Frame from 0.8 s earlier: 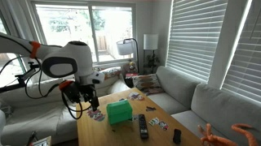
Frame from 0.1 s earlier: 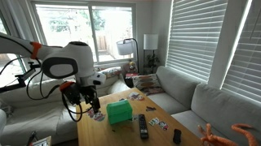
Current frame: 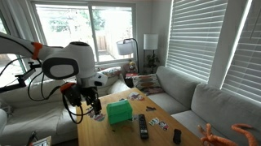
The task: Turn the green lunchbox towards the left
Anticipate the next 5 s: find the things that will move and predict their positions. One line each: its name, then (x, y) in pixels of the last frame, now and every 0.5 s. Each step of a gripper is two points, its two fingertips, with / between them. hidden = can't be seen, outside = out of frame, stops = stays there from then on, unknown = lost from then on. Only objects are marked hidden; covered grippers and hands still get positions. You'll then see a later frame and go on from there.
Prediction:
gripper: (97, 114)/(90, 105) (103, 116)/(95, 107) (111, 115)/(103, 105) (117, 113)/(110, 103) (118, 112)/(112, 102) (118, 113)/(112, 103) (118, 114)/(110, 105) (120, 113)/(107, 107) (121, 111)/(106, 110) (122, 111)/(107, 112) (125, 109)/(110, 114)

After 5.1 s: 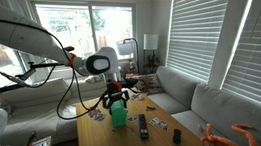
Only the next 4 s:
gripper: (125, 108)/(112, 114) (126, 107)/(114, 114) (126, 106)/(114, 113) (125, 102)/(113, 109) (122, 96)/(107, 101) (121, 93)/(105, 94) (120, 94)/(106, 91) (118, 94)/(108, 88) (116, 94)/(110, 86)

